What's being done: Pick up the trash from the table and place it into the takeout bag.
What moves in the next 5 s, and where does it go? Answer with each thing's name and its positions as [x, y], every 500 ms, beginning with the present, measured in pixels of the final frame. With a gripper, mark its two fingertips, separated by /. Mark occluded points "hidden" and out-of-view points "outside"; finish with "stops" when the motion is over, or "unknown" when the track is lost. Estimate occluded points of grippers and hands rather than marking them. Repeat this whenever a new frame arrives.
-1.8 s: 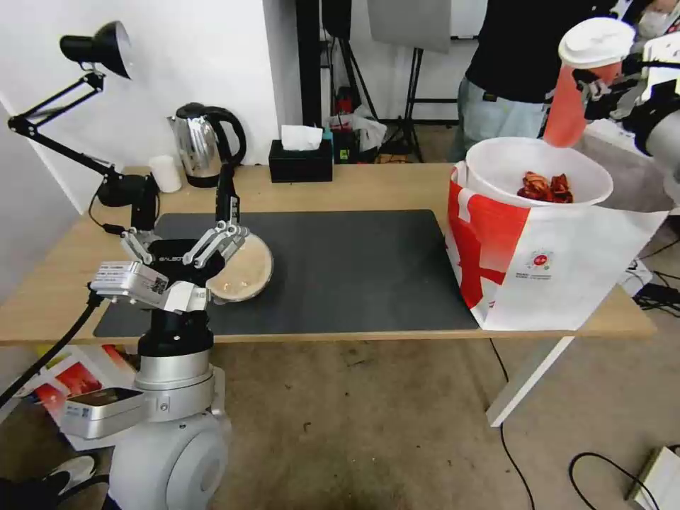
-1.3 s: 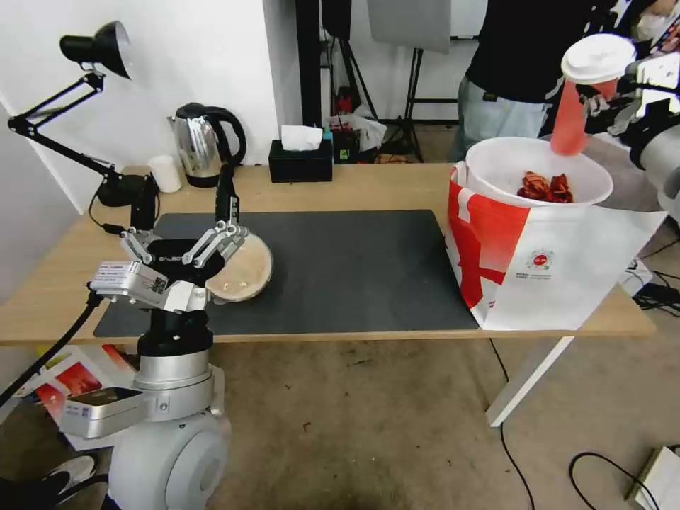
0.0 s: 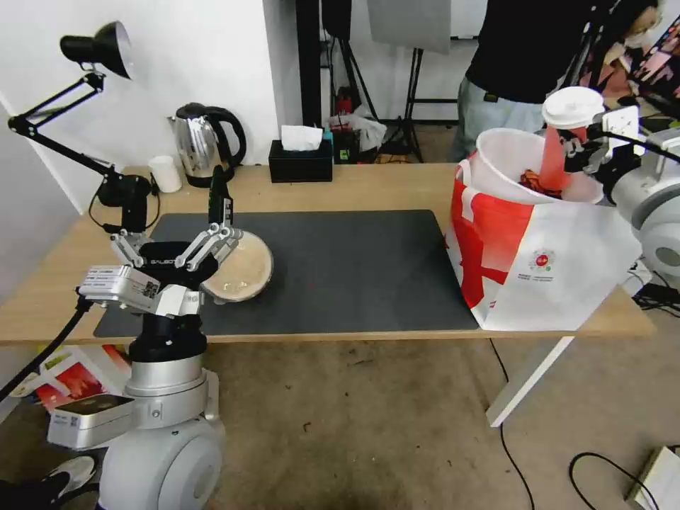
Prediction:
red cup with white lid: [562, 140] [545, 154] [537, 152] [535, 160] [527, 174] [525, 185] hidden hidden hidden hidden hidden
white tub with red food scraps: [533, 178] [507, 202] [505, 205] stops
robot's right gripper: [565, 126]/[562, 127] [544, 142]/[542, 143] [536, 141]/[533, 142] [554, 130]/[523, 142] [575, 124]/[513, 147] [585, 128]/[523, 158] [581, 131]/[521, 161] [570, 156]/[520, 192] [573, 136]/[519, 170] [613, 41]/[535, 67] [605, 10]/[522, 22]

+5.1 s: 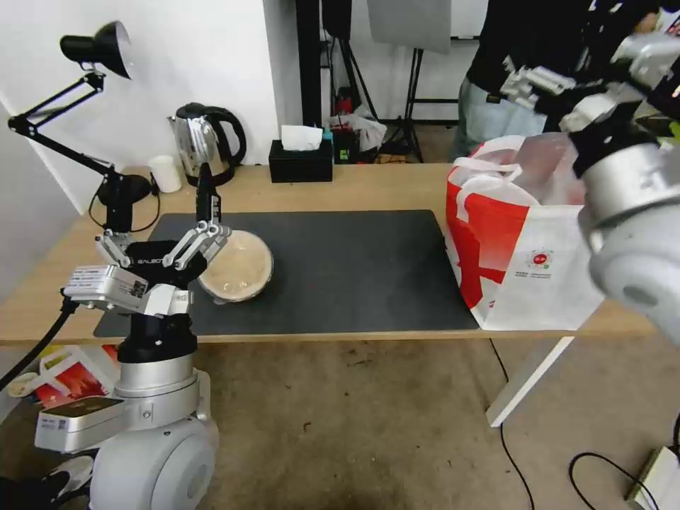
robot's left gripper: [129, 179]/[206, 167] [126, 180]/[204, 168] [126, 186]/[204, 175] [126, 190]/[204, 178] [124, 188]/[202, 176] [124, 186]/[202, 174] [150, 215]/[210, 196] [161, 228]/[205, 201] [159, 243]/[195, 208] [178, 257]/[216, 223] [179, 265]/[218, 232]
robot's right gripper: [588, 24]/[508, 33] [561, 64]/[484, 69] [510, 114]/[436, 128] [457, 158]/[385, 173] [450, 182]/[377, 195] [458, 184]/[383, 194] [457, 185]/[383, 195] [456, 186]/[382, 196] stops

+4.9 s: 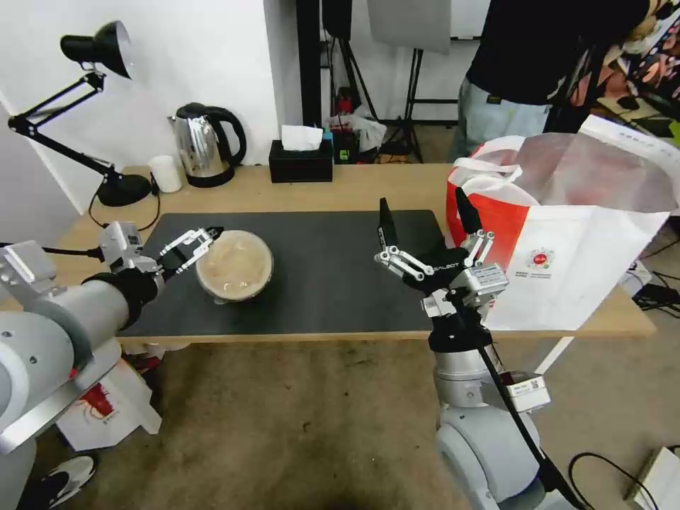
robot's left gripper: [183, 264]/[222, 231] [162, 264]/[204, 230] [168, 275]/[208, 241] [170, 277]/[211, 243] [181, 278]/[220, 245] [174, 278]/[213, 245] [177, 280]/[215, 247] [178, 284]/[216, 250] [187, 285]/[223, 252] [193, 284]/[228, 253] [209, 277]/[227, 259]
robot's right gripper: [458, 189]/[385, 199] [457, 188]/[385, 198] [457, 190]/[385, 200] [458, 193]/[386, 202] [489, 177]/[407, 187] [496, 174]/[411, 185] [511, 170]/[421, 181] [516, 171]/[426, 183] [517, 171]/[427, 182] [520, 168]/[428, 179] [514, 167]/[424, 178]

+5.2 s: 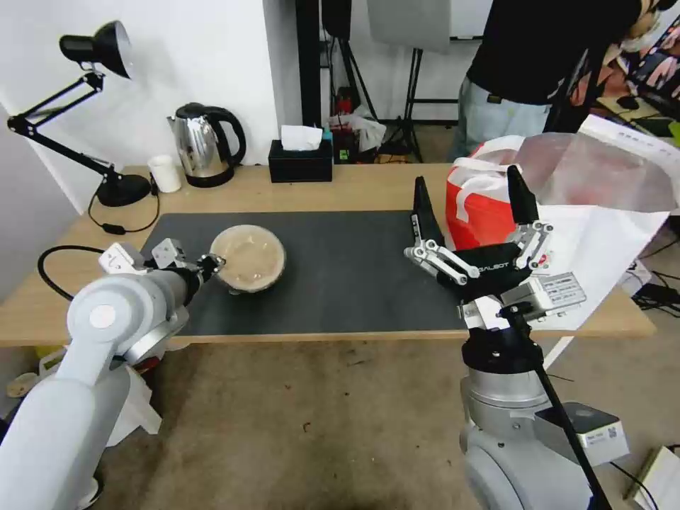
robot's left gripper: [214, 272]/[225, 262] [215, 263]/[215, 263] [210, 264]/[210, 264] [203, 269]/[212, 260] [192, 284]/[222, 257] [197, 290]/[231, 259] [205, 289]/[238, 257] [214, 290]/[246, 259] [222, 289]/[254, 258] [229, 287]/[256, 261] [239, 278]/[248, 269]

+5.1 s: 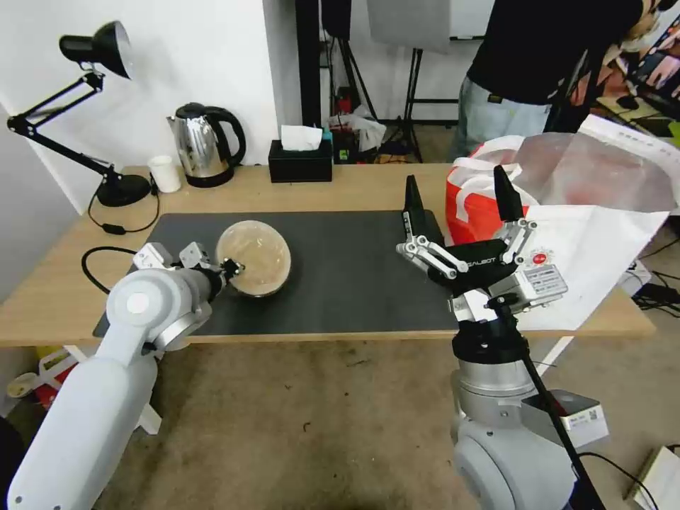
beige bowl with clear lid: [253, 258] [246, 259] [239, 252] [238, 216] [251, 166] [272, 118] [303, 86] [347, 56] [390, 51] [415, 47] [441, 53]
robot's left gripper: [239, 277]/[246, 270] [234, 273]/[235, 273] [226, 265]/[226, 265] [222, 236]/[223, 235] [240, 178]/[240, 177] [252, 146]/[253, 145] [280, 115]/[281, 115] [335, 74]/[336, 73] [372, 72]/[373, 71] [395, 70]/[396, 69] [422, 76]/[423, 75]
robot's right gripper: [500, 167]/[415, 177] [499, 166]/[416, 174] [506, 164]/[422, 172] [518, 161]/[428, 169] [505, 166]/[416, 175] [497, 169]/[409, 178] [490, 172]/[402, 182] [500, 171]/[408, 182] [526, 163]/[425, 174] [536, 164]/[433, 176] [540, 164]/[437, 175]

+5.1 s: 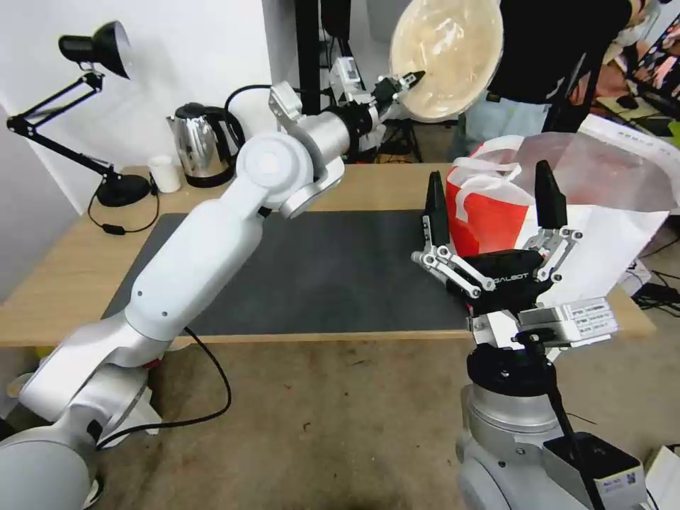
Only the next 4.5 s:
beige bowl with clear lid: [446, 54] [467, 67] [487, 74] [513, 79] [532, 84] [548, 92] [560, 105] [561, 118] [555, 132] [583, 161]
robot's left gripper: [424, 81]/[425, 80] [439, 91]/[440, 90] [455, 102]/[456, 101] [474, 107]/[475, 105] [495, 114]/[496, 113] [506, 123]/[507, 122] [522, 137]/[523, 136] [526, 146]/[527, 145] [520, 154]/[521, 153] [523, 159]/[534, 153]
robot's right gripper: [542, 163]/[438, 173] [544, 161]/[440, 171] [551, 154]/[445, 162] [555, 150]/[449, 158] [559, 148]/[452, 154] [562, 144]/[455, 150] stops

